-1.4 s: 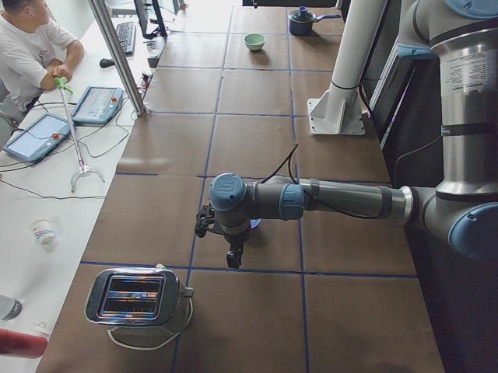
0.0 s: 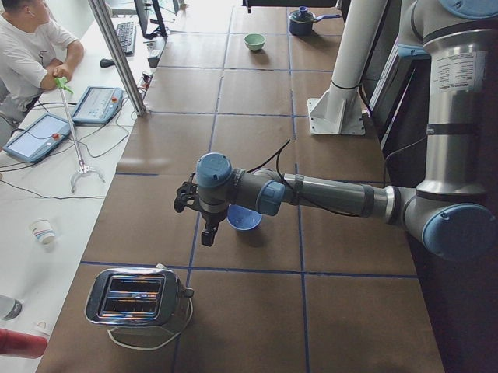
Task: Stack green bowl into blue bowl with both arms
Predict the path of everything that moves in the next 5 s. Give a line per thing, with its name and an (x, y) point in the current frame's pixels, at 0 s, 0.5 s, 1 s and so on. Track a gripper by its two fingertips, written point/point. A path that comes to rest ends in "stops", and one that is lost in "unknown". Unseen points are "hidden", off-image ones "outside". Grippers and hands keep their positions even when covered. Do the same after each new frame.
blue bowl: (244, 218) (244, 218) (244, 218) (244, 218) (244, 182) (244, 145) (244, 108) stops
robot's left gripper: (211, 242)/(220, 218) (233, 235)/(238, 213) (245, 237)/(247, 220) (246, 232)/(246, 228) (237, 191)/(237, 190) (242, 132)/(242, 131) (248, 114)/(248, 113) (249, 116)/(249, 115) (238, 121)/(237, 110) (203, 168)/(211, 151) (193, 245)/(206, 221)
robot's right gripper: (250, 14)/(248, 8) (250, 16)/(249, 11) (250, 17)/(249, 11) (250, 17)/(249, 11) (250, 17)/(249, 11) (250, 17)/(249, 11) (250, 17)/(249, 11) (250, 17)/(249, 11) (251, 17)/(249, 11) (251, 17)/(249, 11) (254, 24)/(254, 19)

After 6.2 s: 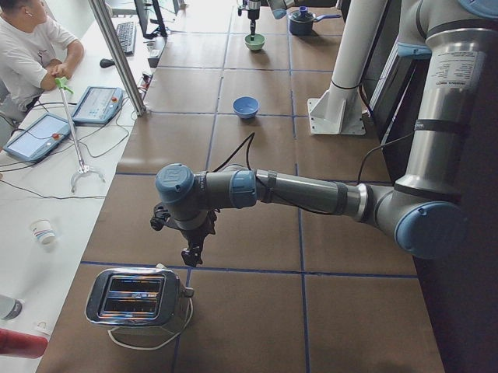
green bowl: (254, 42) (250, 43) (242, 60) (233, 78) (237, 88) (242, 97) (246, 104) stops
robot's left gripper: (200, 262)/(212, 235) (201, 262)/(213, 235) (201, 262)/(213, 235) (201, 262)/(212, 235) (201, 260)/(211, 233) (201, 259)/(211, 232) (202, 260)/(211, 233) (208, 265)/(216, 237) (210, 267)/(218, 239) (211, 271)/(219, 244) (216, 273)/(224, 246)
robot's right gripper: (252, 41)/(252, 38) (251, 40)/(251, 40) (240, 51)/(240, 51) (238, 74)/(238, 74) (249, 93)/(249, 93) (253, 96)/(254, 96) (242, 91)/(248, 85) (222, 53)/(227, 46) (225, 16)/(225, 8) outside outside

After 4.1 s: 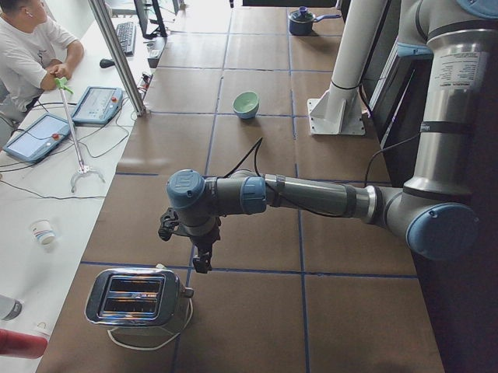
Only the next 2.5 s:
robot's left gripper: (209, 268)/(217, 240) (212, 272)/(220, 245) (218, 274)/(226, 246) stops
robot's right gripper: (232, 9)/(230, 2) outside outside stops

